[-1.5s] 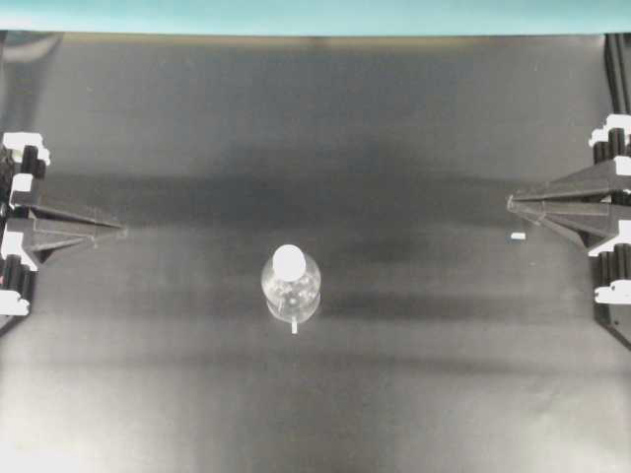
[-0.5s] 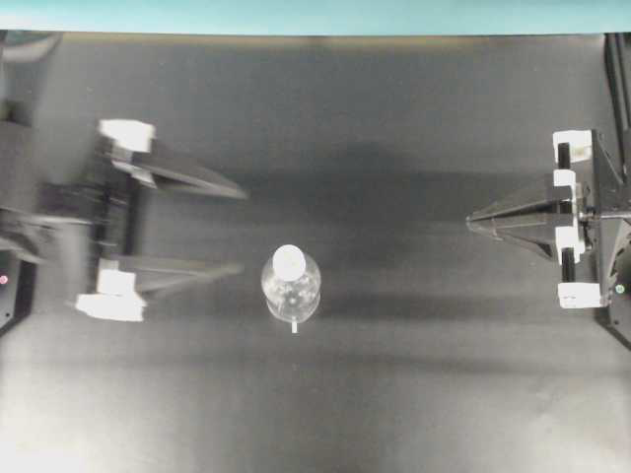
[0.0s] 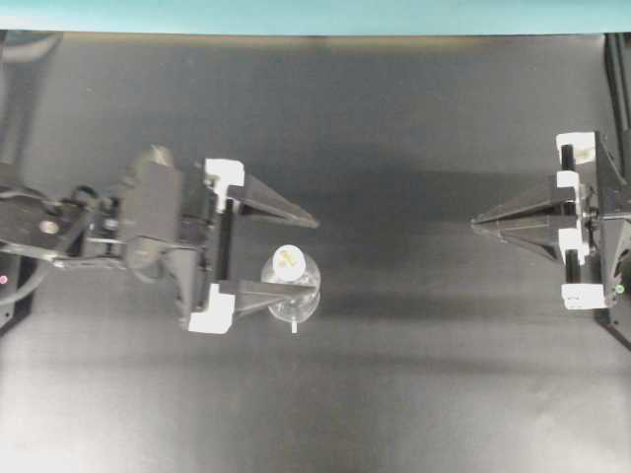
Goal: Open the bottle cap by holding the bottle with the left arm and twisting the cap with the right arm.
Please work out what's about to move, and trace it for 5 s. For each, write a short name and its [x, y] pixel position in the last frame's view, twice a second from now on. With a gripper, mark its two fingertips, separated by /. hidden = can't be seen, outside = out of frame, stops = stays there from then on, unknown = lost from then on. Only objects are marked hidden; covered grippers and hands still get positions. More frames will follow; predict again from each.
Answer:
robot's left gripper: [322, 203]/[317, 285] [330, 233]/[327, 304] [330, 256]/[328, 320] [324, 271]/[321, 324] [323, 271]/[320, 324] [324, 272]/[320, 324] [323, 273]/[320, 326] stops
robot's right gripper: [484, 232]/[484, 220] [484, 232]/[484, 220] [484, 232]/[484, 219] [489, 245]/[491, 222] [449, 270]/[458, 204] [331, 286]/[354, 223] [301, 304]/[304, 233] [288, 301]/[290, 232] [298, 283]/[300, 249] [297, 283]/[291, 249] [306, 270]/[290, 246]

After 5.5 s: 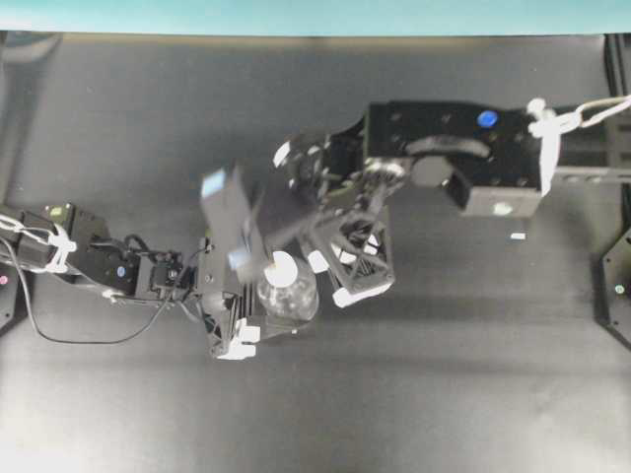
robot's right gripper: [321, 261]/[311, 236] [296, 284]/[326, 219] [271, 288]/[321, 233] [274, 290]/[321, 238] [292, 267]/[302, 257] [288, 273]/[295, 262] [278, 303]/[315, 243] [286, 290]/[306, 259] [290, 290]/[296, 254] [295, 287]/[278, 253] [306, 283]/[284, 252]

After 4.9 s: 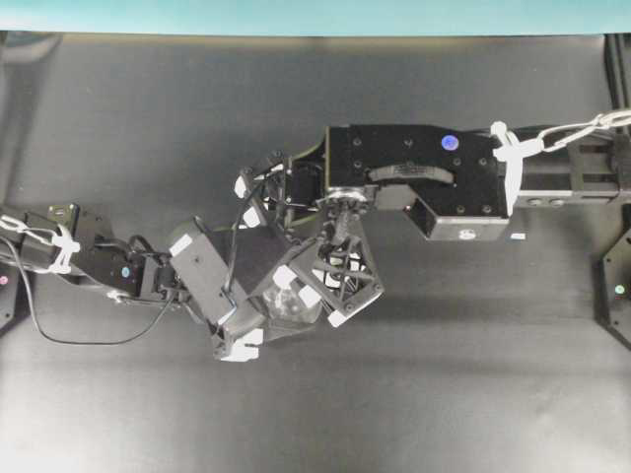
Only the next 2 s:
robot's right gripper: [305, 283]/[283, 252] [316, 280]/[297, 248] [327, 289]/[309, 220] [290, 286]/[324, 220] [274, 298]/[309, 235]

